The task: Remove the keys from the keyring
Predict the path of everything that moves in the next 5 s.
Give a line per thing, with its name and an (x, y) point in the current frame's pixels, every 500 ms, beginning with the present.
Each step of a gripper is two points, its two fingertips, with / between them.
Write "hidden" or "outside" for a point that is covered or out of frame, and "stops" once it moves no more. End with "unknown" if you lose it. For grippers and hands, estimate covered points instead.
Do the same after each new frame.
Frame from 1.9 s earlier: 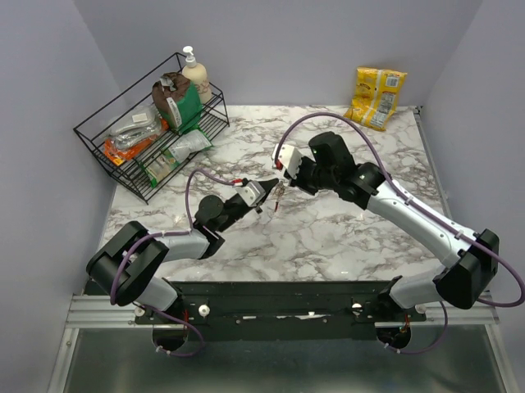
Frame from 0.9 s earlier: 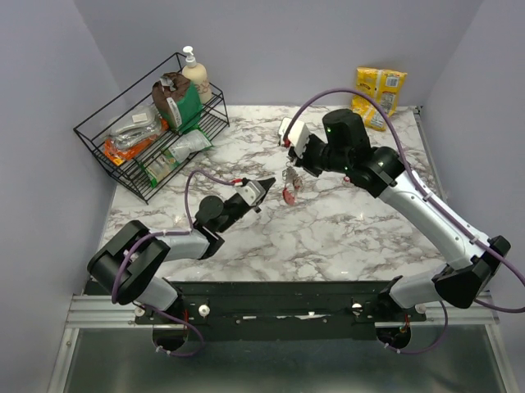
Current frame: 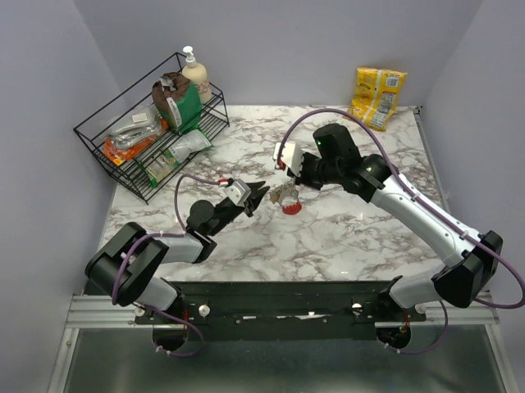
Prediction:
metal keyring with red grip and keys: (287, 198) (295, 205) (291, 211) (288, 214) (286, 216) (281, 211) (280, 206) (280, 202) (280, 197) (277, 194) (276, 194)
robot's left gripper: (266, 182)/(270, 186) (278, 184)/(282, 190) (283, 191)/(286, 197) (286, 197)/(287, 199) (287, 199)/(287, 199) (285, 195)/(285, 195) (278, 188)/(278, 188) (278, 180)/(278, 180) (279, 175)/(279, 175) stops
robot's right gripper: (294, 177)/(294, 177) (289, 188)/(289, 188) (285, 193)/(285, 193) (285, 193)/(285, 193) (288, 191)/(288, 191) (289, 188)/(289, 188) (289, 191)/(289, 191) (287, 185)/(287, 185) (286, 181)/(286, 181) (282, 180)/(282, 180) (276, 176)/(276, 176)

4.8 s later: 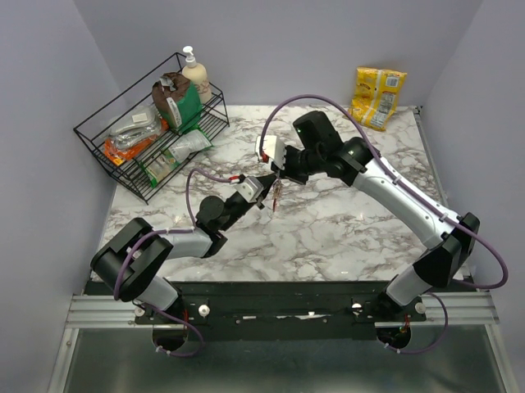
metal keyring with red grip and keys: (276, 193) (276, 195) (275, 205) (281, 203) (283, 198) (284, 213) (283, 220) (283, 219) (278, 201) (277, 204) (280, 217)
robot's left gripper: (277, 173)/(277, 173) (276, 175)/(276, 175) (268, 177)/(275, 186) (265, 182)/(275, 194) (260, 180)/(270, 191) (259, 178)/(270, 190) (275, 183)/(282, 197) (277, 186)/(281, 200) (276, 187)/(280, 201) (265, 179)/(269, 194) (275, 180)/(277, 194)
robot's right gripper: (277, 177)/(277, 177) (276, 178)/(276, 178) (278, 183)/(278, 183) (279, 180)/(279, 180) (281, 178)/(281, 178) (285, 195)/(285, 195) (283, 198)/(283, 198) (281, 191)/(281, 191) (278, 189)/(278, 189) (278, 189)/(278, 189) (280, 195)/(280, 195)

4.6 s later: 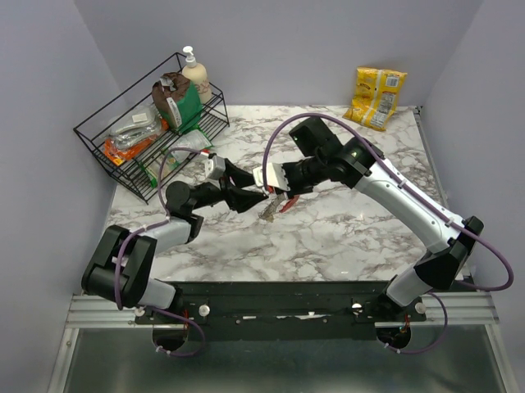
metal keyring with red grip and keys: (277, 206) (281, 219) (281, 223) (283, 221) (288, 222) (290, 214) (288, 212) (290, 211) (288, 212) (284, 214) (276, 213)
robot's left gripper: (265, 179)/(269, 194) (278, 180)/(279, 195) (279, 181)/(280, 195) (277, 186)/(276, 202) (276, 183)/(276, 199) (293, 193)/(289, 208) (295, 197)/(291, 209) (297, 198)/(294, 206) (296, 201)/(296, 201) (293, 198)/(293, 198) (286, 196)/(286, 196)
robot's right gripper: (279, 191)/(279, 191) (281, 196)/(281, 196) (284, 199)/(284, 199) (283, 196)/(283, 196) (287, 198)/(287, 198) (287, 203)/(287, 203) (294, 193)/(294, 193) (295, 187)/(295, 187) stops

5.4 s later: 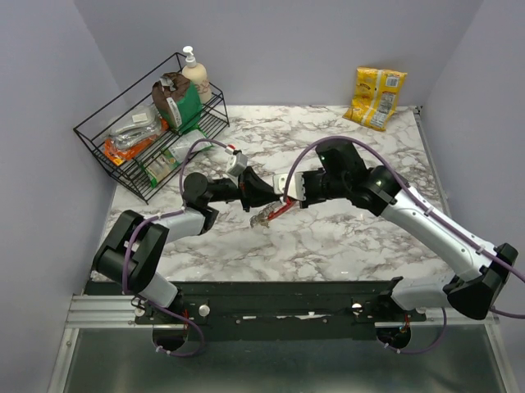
metal keyring with red grip and keys: (272, 213) (269, 213) (272, 214) (275, 216) (281, 214) (297, 205) (298, 213) (291, 206) (292, 211) (279, 205) (289, 212)
robot's left gripper: (284, 196)/(284, 196) (283, 197)/(283, 197) (283, 196)/(283, 196) (283, 195)/(283, 195) (284, 194)/(284, 196) (285, 196)/(285, 200) (283, 189)/(283, 196) (283, 191)/(283, 196) (283, 191)/(283, 196) (282, 194)/(281, 202) (275, 180)/(275, 190)
robot's right gripper: (294, 187)/(294, 187) (286, 185)/(286, 185) (285, 183)/(285, 183) (287, 181)/(287, 181) (288, 179)/(288, 179) (291, 174)/(291, 174) (292, 176)/(292, 176) (288, 181)/(288, 181) stops

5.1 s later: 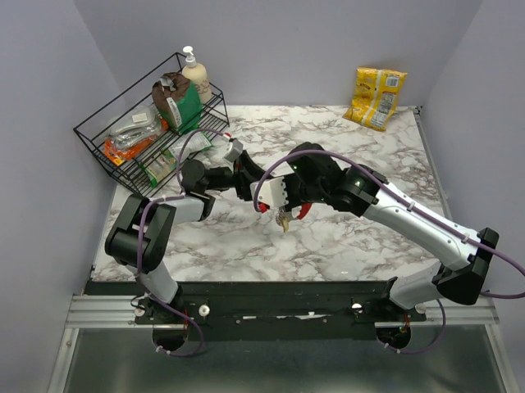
metal keyring with red grip and keys: (291, 214) (291, 215) (283, 213) (287, 211) (291, 209) (287, 209) (283, 210) (285, 212) (284, 210) (275, 210) (270, 209)
robot's left gripper: (276, 179)/(277, 190) (286, 176)/(286, 185) (288, 182)/(288, 190) (288, 185)/(287, 191) (288, 187)/(287, 188) (288, 186)/(287, 190) (288, 186)/(287, 190) (287, 188)/(287, 188) (284, 181)/(284, 181) stops
robot's right gripper: (288, 184)/(288, 184) (288, 185)/(288, 185) (288, 182)/(288, 182) (290, 183)/(290, 183) (290, 182)/(290, 182) (291, 182)/(291, 182) (290, 183)/(290, 183) (291, 182)/(291, 182) (299, 181)/(299, 181) (291, 192)/(291, 192) (283, 195)/(283, 195)

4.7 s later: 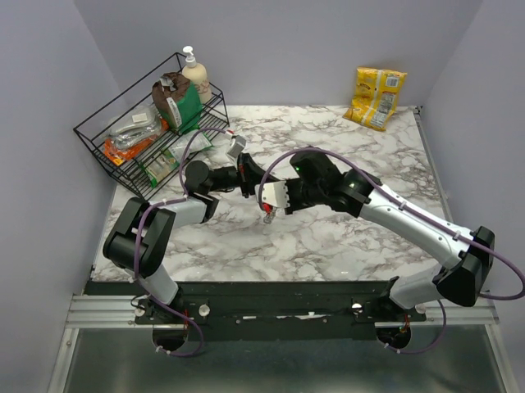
metal keyring with red grip and keys: (271, 210) (271, 209) (275, 209) (284, 211) (290, 214) (285, 213) (285, 216) (287, 223) (285, 222) (282, 220) (274, 213)
robot's left gripper: (282, 182)/(282, 182) (281, 181)/(281, 183) (281, 177)/(282, 186) (280, 177)/(281, 188) (282, 176)/(282, 188) (287, 186)/(286, 196) (290, 193)/(287, 203) (290, 200)/(289, 202) (290, 200)/(290, 200) (288, 197)/(288, 197) (274, 189)/(274, 189)
robot's right gripper: (287, 194)/(287, 194) (283, 196)/(283, 196) (288, 199)/(288, 199) (293, 192)/(293, 192) (293, 188)/(293, 188) (290, 188)/(290, 188) (290, 191)/(290, 191) (290, 190)/(290, 190) (296, 189)/(296, 189) (307, 195)/(307, 195) (325, 193)/(325, 193)

